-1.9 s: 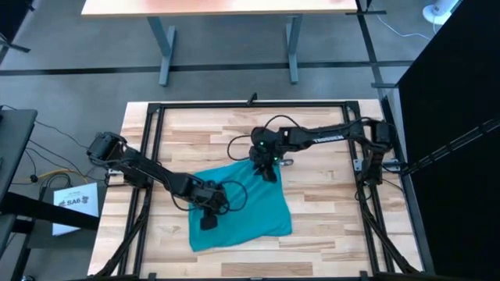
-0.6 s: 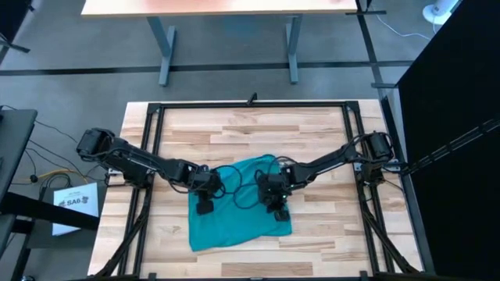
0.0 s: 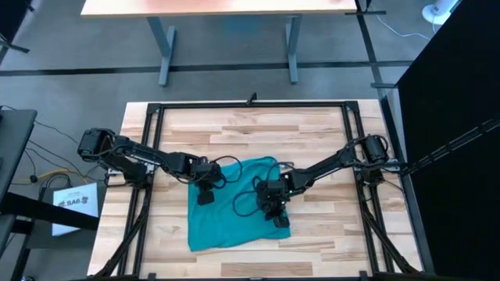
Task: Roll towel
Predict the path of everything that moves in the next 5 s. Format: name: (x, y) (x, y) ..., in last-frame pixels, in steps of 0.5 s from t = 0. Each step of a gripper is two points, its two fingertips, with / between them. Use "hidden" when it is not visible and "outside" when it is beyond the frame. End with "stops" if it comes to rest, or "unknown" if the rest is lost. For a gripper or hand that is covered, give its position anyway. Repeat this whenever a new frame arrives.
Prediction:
left gripper: (204, 186)/(205, 183) (201, 170)/(202, 167) (197, 174)/(199, 165) (194, 176)/(197, 165) (195, 174)/(197, 163) (197, 169)/(198, 159) (196, 169)/(198, 159) (196, 169)/(198, 159) (196, 170)/(198, 160) (196, 172)/(197, 162) (195, 174)/(197, 164)
right gripper: (278, 214)/(275, 205) (278, 214)/(275, 205) (279, 214)/(276, 205) (280, 203)/(278, 194) (282, 182)/(280, 172) (282, 160)/(281, 150) (280, 161)/(279, 151) (278, 163)/(276, 153) stops

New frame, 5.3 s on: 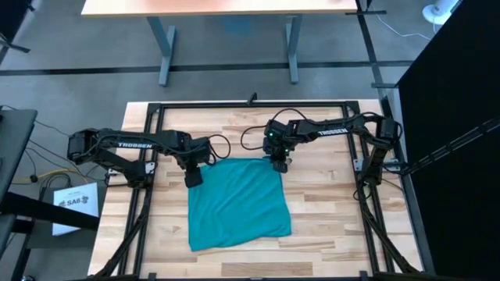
left gripper: (195, 175)/(196, 165) (194, 174)/(196, 167) (194, 173)/(195, 168) (195, 171)/(196, 168) (194, 169)/(196, 166) (191, 167)/(193, 163) (196, 170)/(198, 161) (197, 172)/(199, 163) (198, 169)/(199, 161) (197, 167)/(199, 160) (196, 165)/(198, 160)

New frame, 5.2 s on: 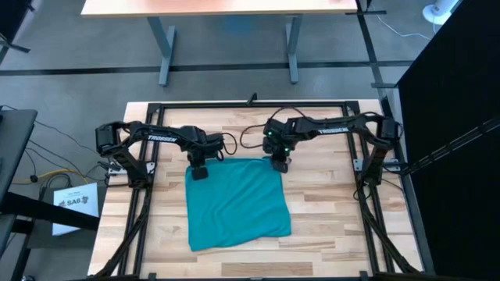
teal towel: (236, 202) (236, 202) (236, 202) (236, 202) (236, 202) (236, 202) (236, 202) (236, 202) (236, 199) (237, 189) (237, 185)
left gripper: (196, 164)/(198, 161) (196, 164)/(198, 161) (196, 164)/(198, 161) (196, 164)/(198, 161) (196, 164)/(198, 161) (196, 164)/(198, 161) (196, 164)/(198, 161) (195, 163)/(197, 159) (192, 159)/(194, 155) (191, 146)/(192, 143) (190, 145)/(190, 142)
right gripper: (275, 163)/(273, 154) (273, 162)/(271, 152) (272, 161)/(270, 152) (272, 162)/(271, 153) (273, 162)/(271, 155) (272, 162)/(271, 158) (272, 159)/(271, 157) (274, 157)/(273, 154) (279, 151)/(278, 148) (282, 138)/(282, 135) (288, 136)/(288, 133)

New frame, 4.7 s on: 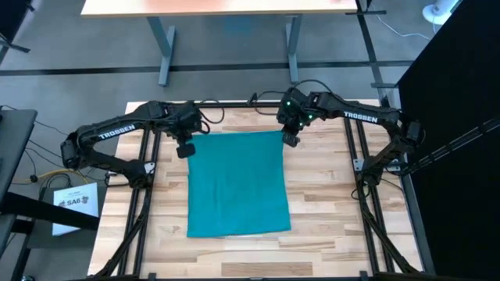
teal towel: (237, 185) (237, 186) (238, 192) (238, 199) (237, 209) (238, 224) (237, 224) (236, 216) (235, 211) stops
left gripper: (191, 140)/(192, 137) (187, 153)/(188, 149) (183, 186)/(183, 183) (180, 223)/(180, 220) (179, 258)/(179, 255) (181, 279)/(181, 277) (185, 279)/(185, 277) (177, 245)/(177, 242) (171, 211)/(171, 207) (172, 195)/(172, 192) (174, 187)/(173, 180)
right gripper: (283, 133)/(283, 130) (292, 140)/(292, 137) (297, 172)/(297, 169) (299, 209)/(299, 206) (295, 244)/(295, 241) (304, 272)/(304, 269) (307, 256)/(307, 254) (292, 215)/(292, 212) (282, 191)/(282, 188) (281, 177)/(281, 174) (281, 169)/(281, 162)

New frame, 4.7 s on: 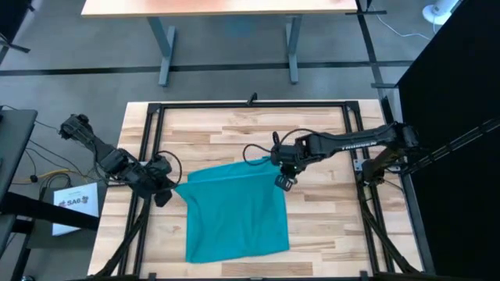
left gripper: (173, 189)/(173, 186) (174, 185)/(172, 176) (190, 196)/(188, 186) (212, 184)/(208, 175) (225, 177)/(219, 168) (223, 177)/(218, 170) (223, 177)/(219, 172) (222, 177)/(219, 173) (221, 176)/(218, 173) (217, 174)/(216, 172) (205, 170)/(204, 167)
right gripper: (280, 172)/(280, 169) (281, 168)/(281, 158) (283, 180)/(282, 170) (290, 196)/(288, 186) (295, 206)/(292, 196) (294, 207)/(292, 197) (294, 207)/(292, 197) (294, 207)/(291, 197) (293, 207)/(291, 197) stops

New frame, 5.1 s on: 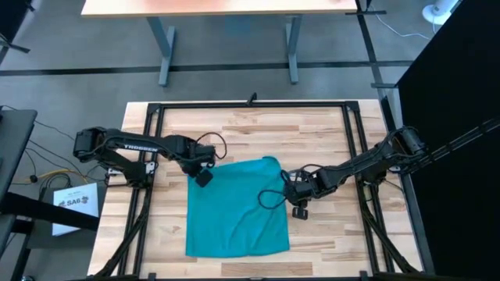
left gripper: (204, 169)/(202, 167) (200, 172)/(197, 167) (200, 173)/(197, 167) (203, 174)/(199, 166) (205, 175)/(202, 165) (205, 175)/(202, 165) (205, 175)/(202, 165) (205, 175)/(202, 165) (205, 175)/(202, 165) (205, 175)/(202, 165) (209, 182)/(208, 172)
right gripper: (291, 203)/(288, 193) (289, 197)/(288, 187) (285, 189)/(283, 179) (279, 180)/(278, 170) (274, 172)/(273, 162) (275, 170)/(274, 163) (276, 169)/(275, 163) (277, 166)/(276, 163) (276, 158)/(276, 154) (281, 155)/(280, 146) (291, 178)/(288, 168)

